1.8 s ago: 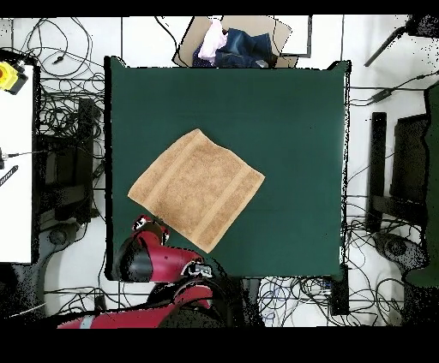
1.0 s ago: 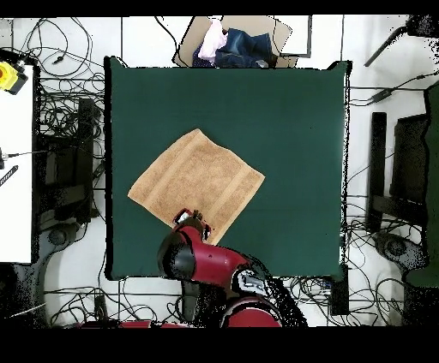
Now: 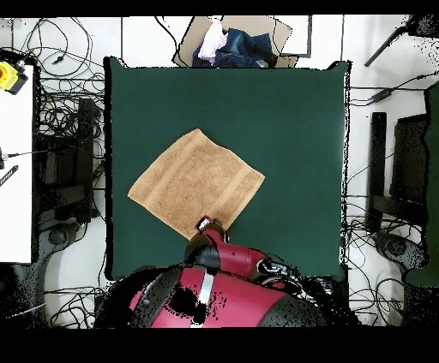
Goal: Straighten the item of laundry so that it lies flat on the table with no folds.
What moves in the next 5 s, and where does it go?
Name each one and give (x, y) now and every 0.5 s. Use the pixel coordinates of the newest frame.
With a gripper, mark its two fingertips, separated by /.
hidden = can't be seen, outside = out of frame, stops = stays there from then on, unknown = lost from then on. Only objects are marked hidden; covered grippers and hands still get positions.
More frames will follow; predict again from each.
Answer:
tan towel: (198, 189) (198, 189) (198, 189) (200, 190) (209, 196) (213, 198) stops
gripper: (215, 221)/(215, 221) (215, 221)/(215, 221) (215, 221)/(215, 221) (218, 221)/(218, 221) (232, 225)/(232, 225) (254, 236)/(254, 236) (263, 244)/(263, 244) (268, 241)/(268, 241) (262, 229)/(262, 229) (251, 218)/(251, 218) (244, 212)/(244, 212)

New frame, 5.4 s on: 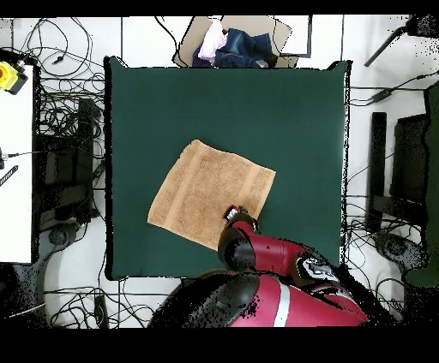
gripper: (240, 207)/(240, 207) (234, 189)/(234, 189) (232, 182)/(232, 182) (232, 181)/(232, 181) (229, 175)/(229, 175) (233, 175)/(233, 175) (235, 176)/(235, 176) (237, 176)/(237, 176) stops

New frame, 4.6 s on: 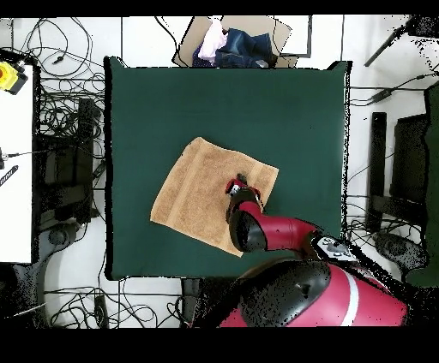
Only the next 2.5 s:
tan towel: (215, 195) (217, 194) (233, 188) (262, 178) (275, 179) (275, 179)
gripper: (239, 176)/(239, 176) (239, 176)/(239, 176) (253, 171)/(253, 171) (289, 167)/(289, 167) (307, 175)/(307, 175) (303, 187)/(303, 187)

